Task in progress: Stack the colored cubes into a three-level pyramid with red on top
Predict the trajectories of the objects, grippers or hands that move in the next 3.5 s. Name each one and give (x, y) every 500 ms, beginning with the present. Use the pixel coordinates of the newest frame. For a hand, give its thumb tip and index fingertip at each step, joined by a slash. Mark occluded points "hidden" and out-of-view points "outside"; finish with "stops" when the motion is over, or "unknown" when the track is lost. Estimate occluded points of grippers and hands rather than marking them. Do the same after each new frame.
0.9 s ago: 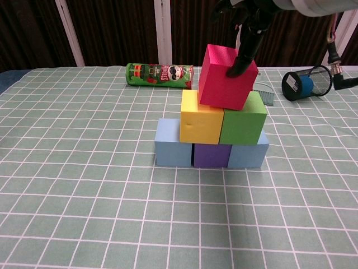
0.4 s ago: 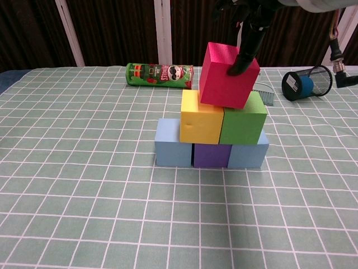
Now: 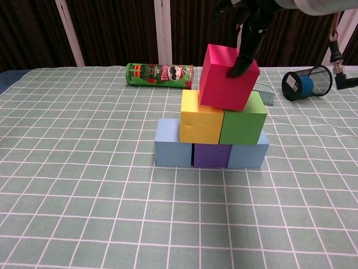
black robot hand: (231, 74)/(232, 53) (231, 78)/(233, 57) (230, 79)/(232, 58) (227, 80)/(229, 59) (227, 84)/(232, 60) (238, 90)/(249, 58) (286, 74)/(299, 39) outside

